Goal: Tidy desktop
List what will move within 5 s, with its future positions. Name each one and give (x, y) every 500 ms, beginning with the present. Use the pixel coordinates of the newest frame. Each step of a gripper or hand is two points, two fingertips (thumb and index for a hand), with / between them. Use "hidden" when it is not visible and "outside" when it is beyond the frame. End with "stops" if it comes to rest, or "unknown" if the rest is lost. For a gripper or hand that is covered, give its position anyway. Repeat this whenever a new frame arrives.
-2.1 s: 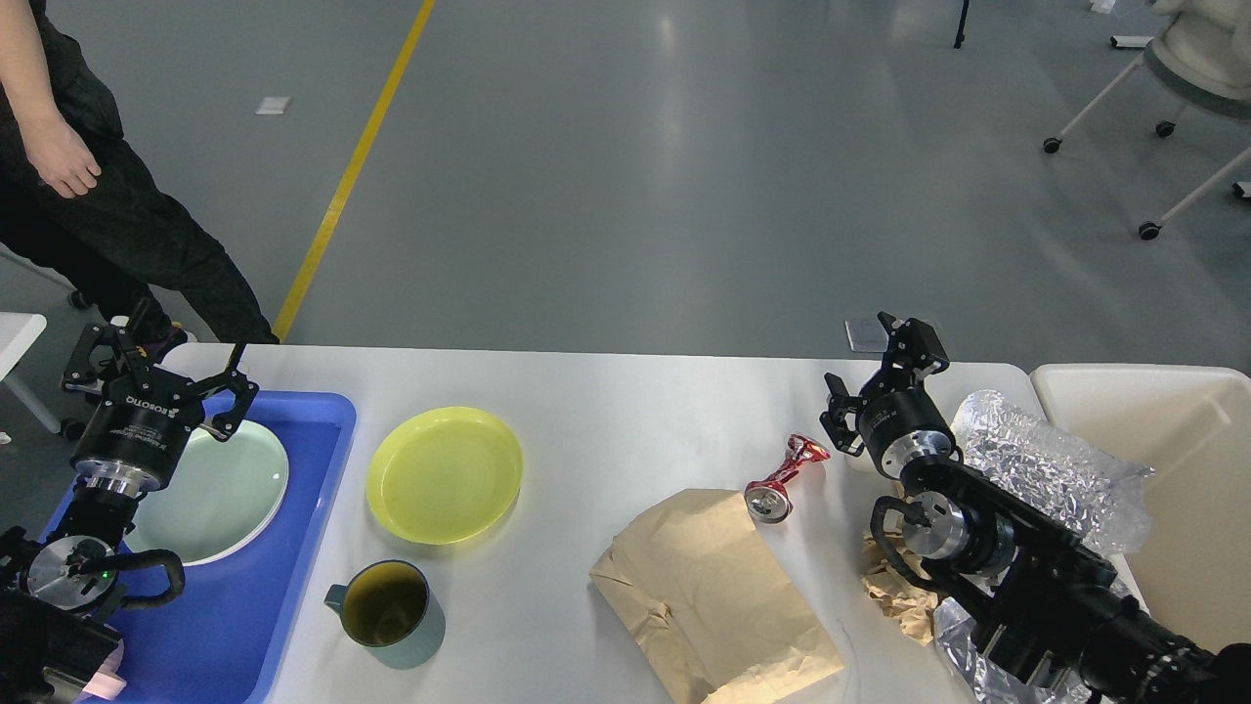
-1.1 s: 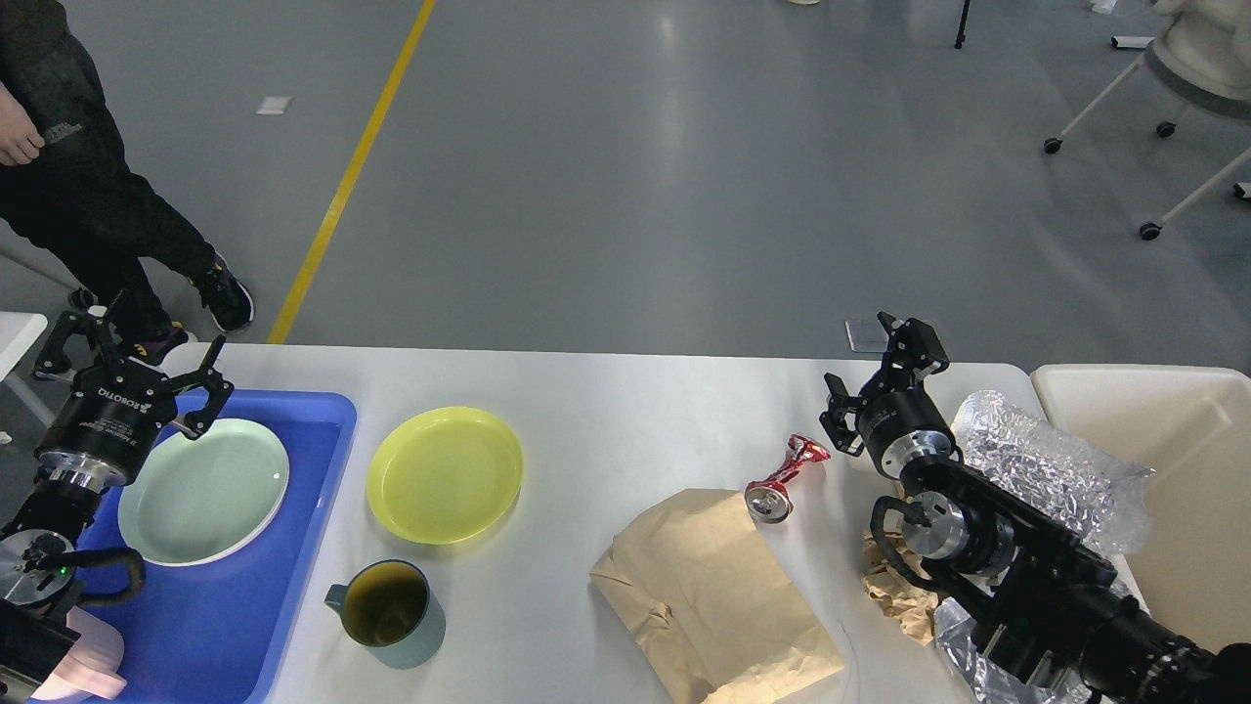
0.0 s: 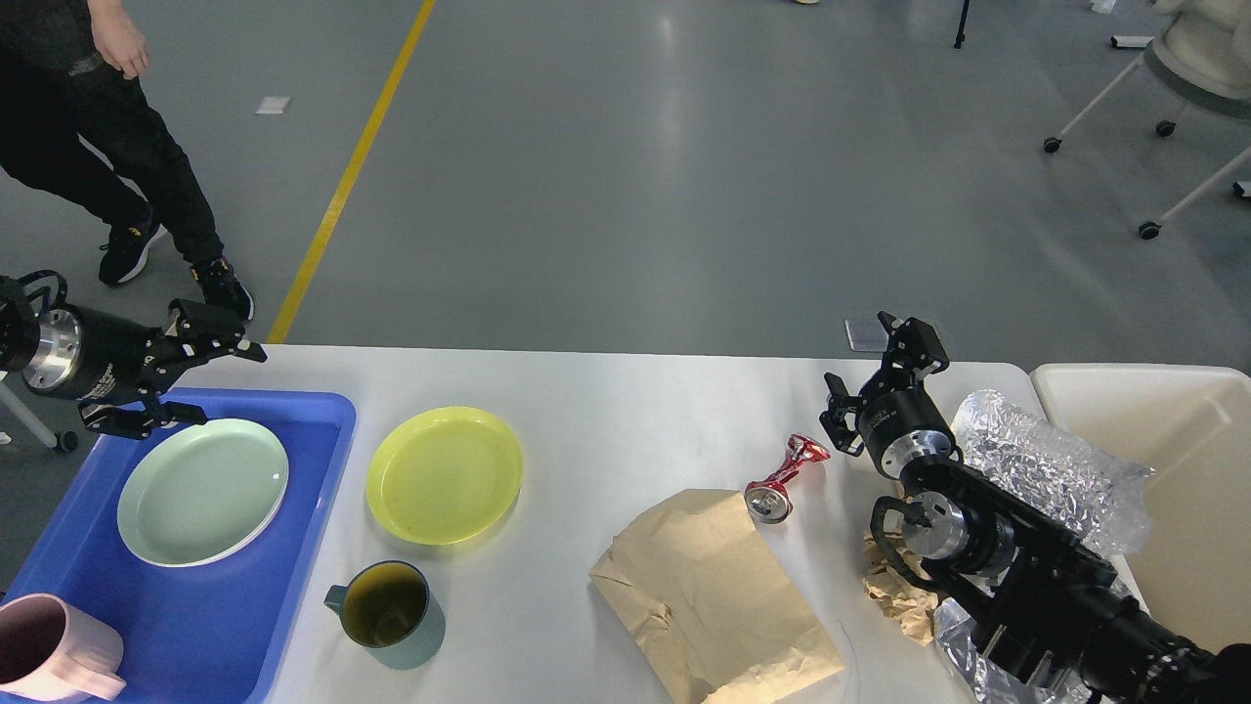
dark teal mug: (389, 612) (389, 612) (389, 612) (389, 612) (389, 612) (389, 612) (389, 612) (393, 614) (414, 599) (455, 480) (261, 464)
human hand: (145, 53)/(141, 74) (31, 47)/(23, 64) (16, 33)/(8, 49) outside (41, 8)/(33, 26) (25, 12)/(18, 27) outside outside outside outside (35, 92)/(57, 147)
robot's left gripper: (255, 349)/(205, 406) (328, 342)/(248, 358) (308, 440)/(217, 425) (356, 511)/(267, 487) (409, 539)/(329, 511) (403, 574)/(324, 545) (404, 586)/(333, 559) (386, 586)/(356, 574) (382, 585)/(382, 585) (430, 448)/(430, 448) (227, 438)/(227, 438)

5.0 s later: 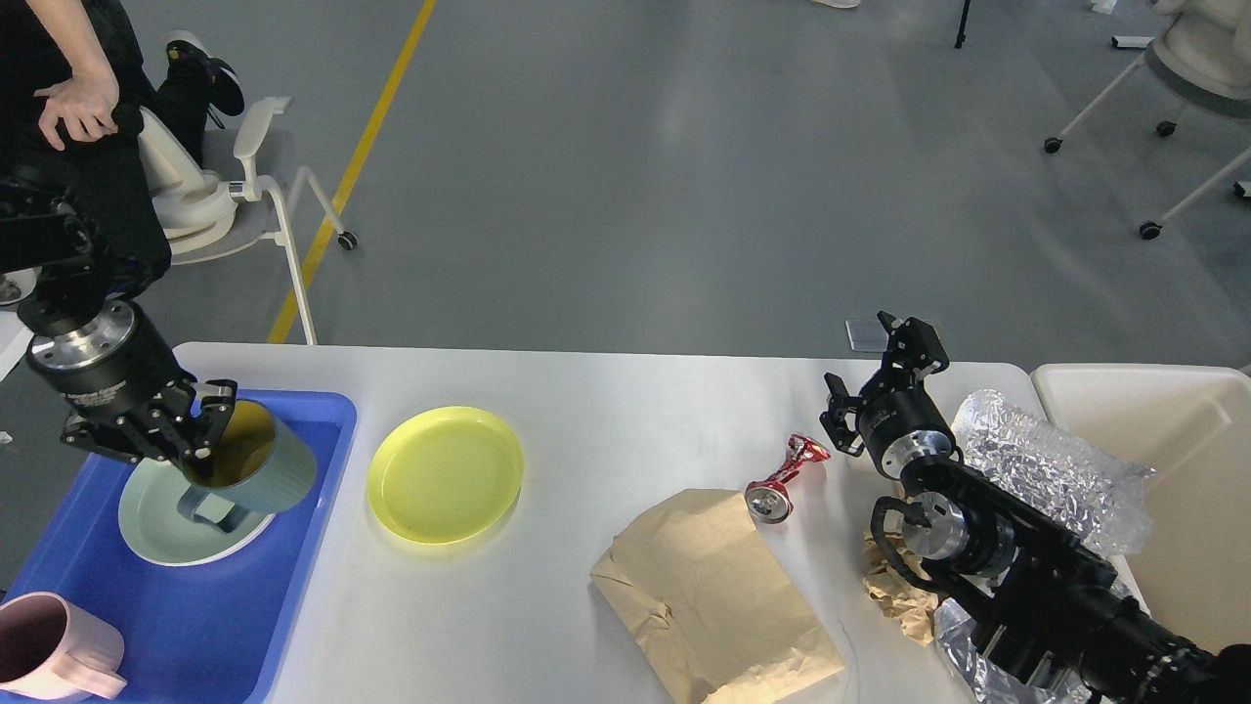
dark teal mug: (250, 463) (209, 590) (196, 610) (216, 619) stops
human hand: (35, 92)/(57, 147) (76, 74)/(119, 117) (82, 49)/(132, 89) (80, 29)/(124, 67) (73, 17)/(110, 51) (56, 12)/(94, 42) (22, 19)/(59, 40) (4, 23)/(39, 39) outside outside outside
robot's left gripper: (217, 447)/(217, 447) (161, 590)/(161, 590) (140, 609)/(133, 612) (205, 611)/(132, 639) (133, 486)/(26, 515) (176, 327)/(66, 332) (408, 480)/(327, 484) (467, 503)/(395, 513) (419, 518)/(345, 540) (391, 497)/(321, 525) (399, 519)/(363, 534)

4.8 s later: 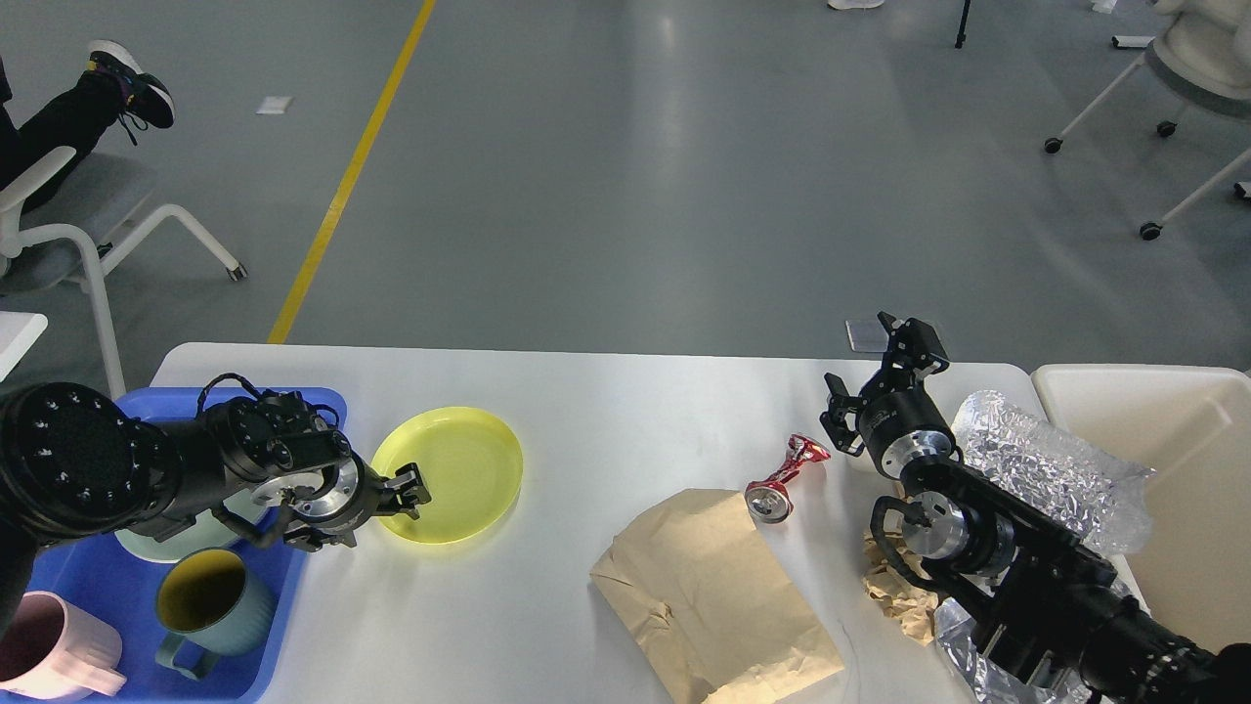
yellow plate: (446, 475) (441, 494) (460, 516) (459, 484) (392, 373) (255, 409) (169, 443) (176, 460) (186, 477) (192, 486) (194, 487)
robot's left gripper: (401, 511)/(353, 531) (385, 546)/(384, 546) (388, 564)/(388, 564) (387, 520)/(387, 520) (301, 369)/(301, 369) (111, 425)/(111, 425) (86, 501)/(86, 501) (108, 520)/(108, 520) (111, 521)/(98, 535) (121, 479)/(65, 545) (106, 423)/(64, 497)

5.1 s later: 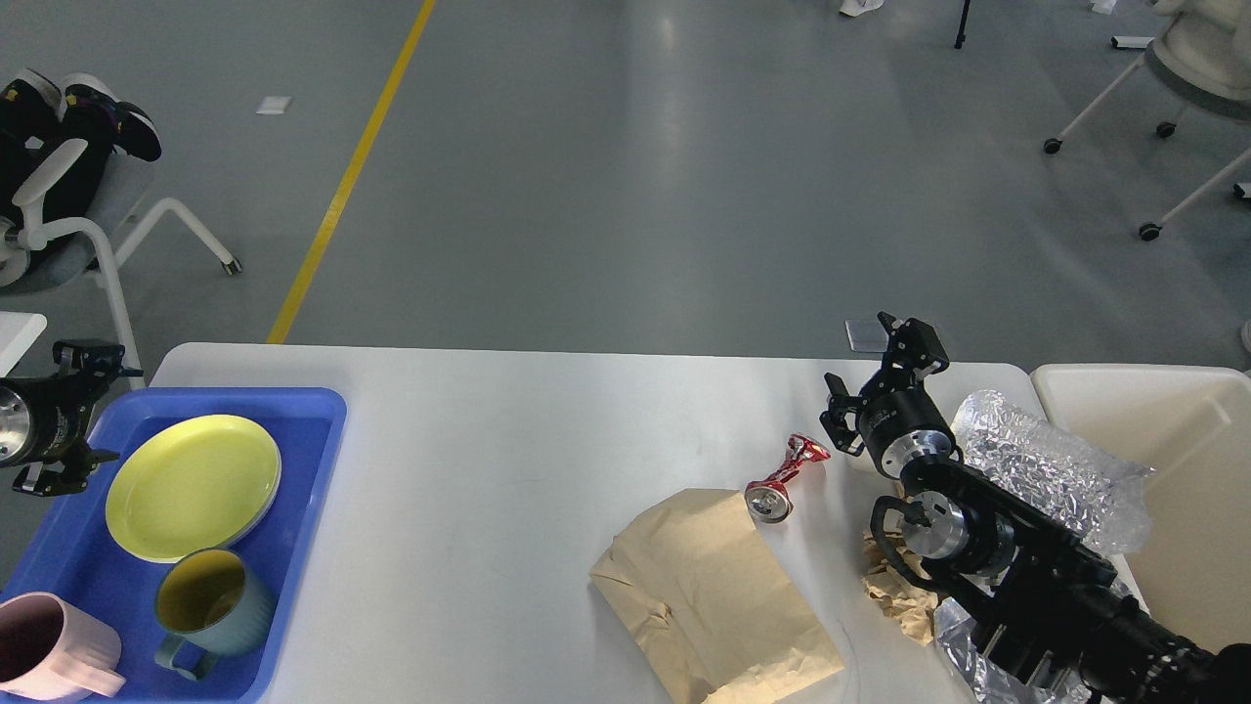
robot's left gripper: (124, 383)/(98, 459) (138, 313)/(186, 380) (137, 309)/(223, 336) (116, 321)/(208, 332) (151, 302)/(239, 315) (156, 256)/(246, 275) (244, 248)/(327, 274) (391, 312)/(451, 360) (373, 303)/(439, 347) stops

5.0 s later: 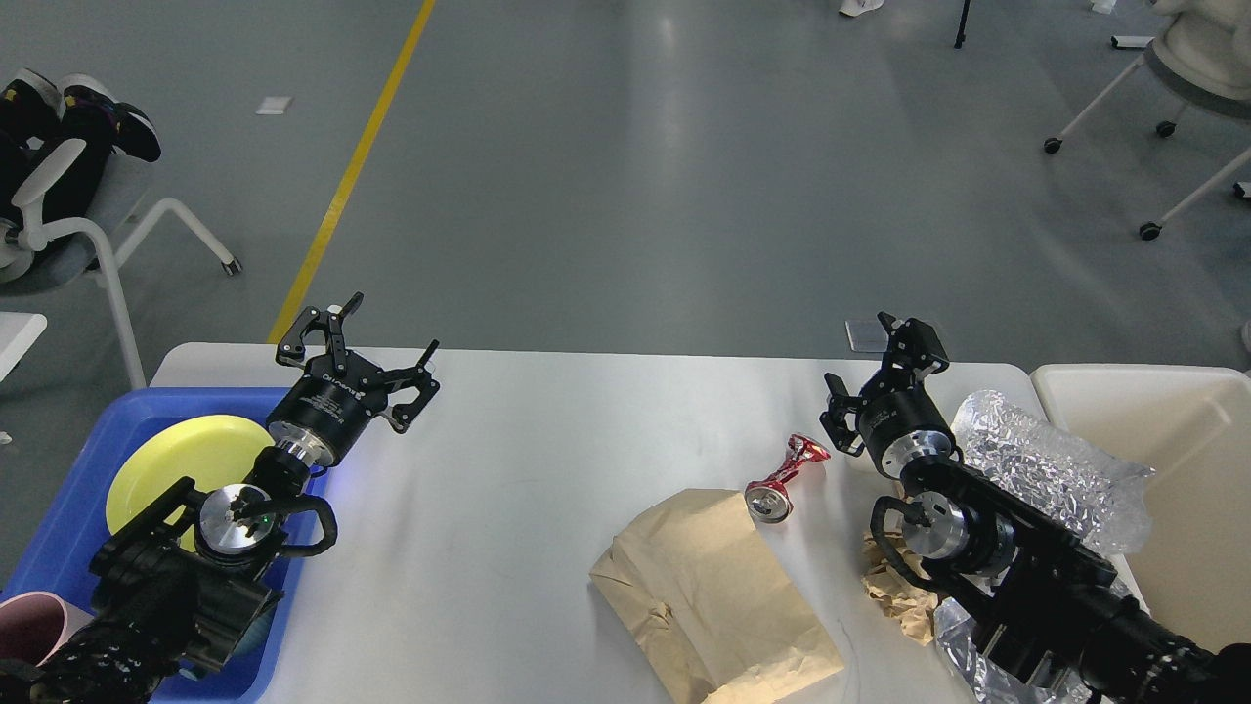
robot's right gripper: (885, 316)/(836, 370) (885, 316)/(836, 370) (892, 302)/(843, 358) (924, 279)/(873, 336) (946, 301)/(894, 355) (936, 237)/(895, 302) (807, 262)/(841, 315) (818, 312)/(890, 335) (841, 302)/(926, 321) (880, 312)/(964, 332) (929, 395)/(1003, 426)

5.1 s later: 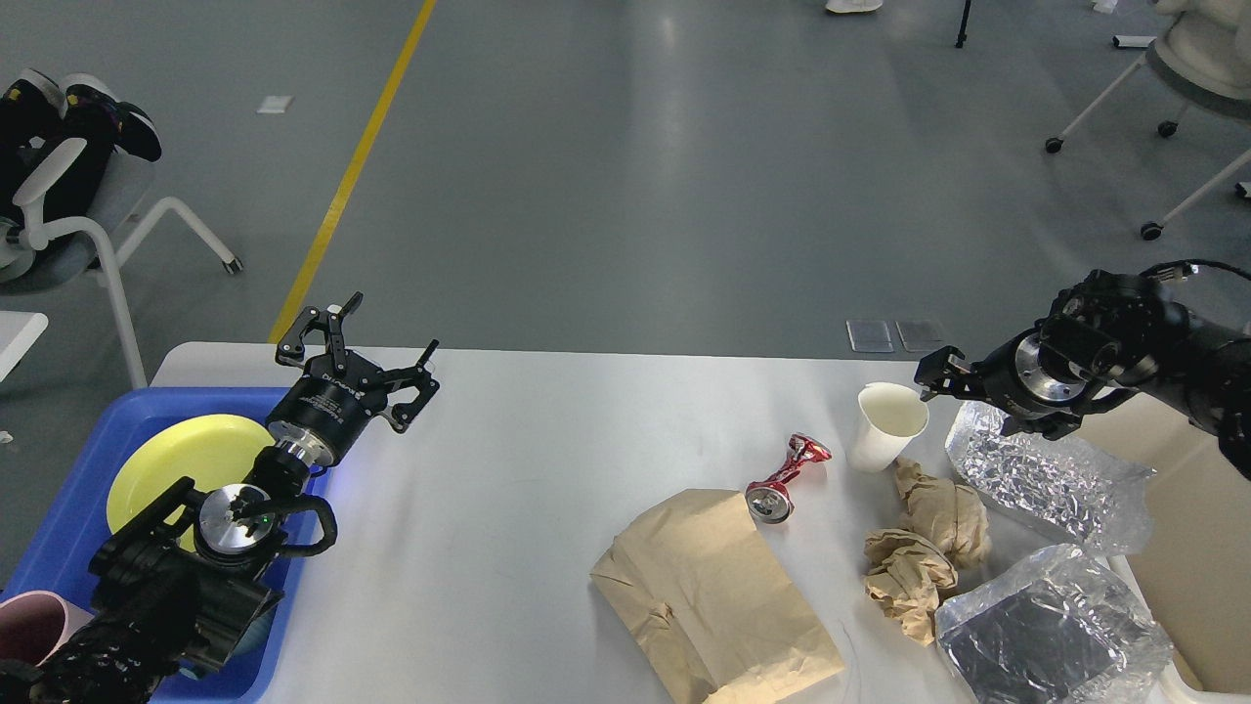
white paper cup: (887, 426) (887, 426) (889, 423) (887, 399) (884, 313) (954, 142) (1147, 229) hidden hidden hidden hidden
robot's right gripper: (926, 393)/(999, 425) (911, 410)/(982, 440) (933, 413)/(966, 427) (925, 431)/(925, 431) (913, 338)/(913, 338) (955, 135)/(955, 135) (1206, 272)/(1206, 272) outside (1176, 399)/(1249, 455) (867, 315)/(945, 335) (727, 391)/(824, 378)

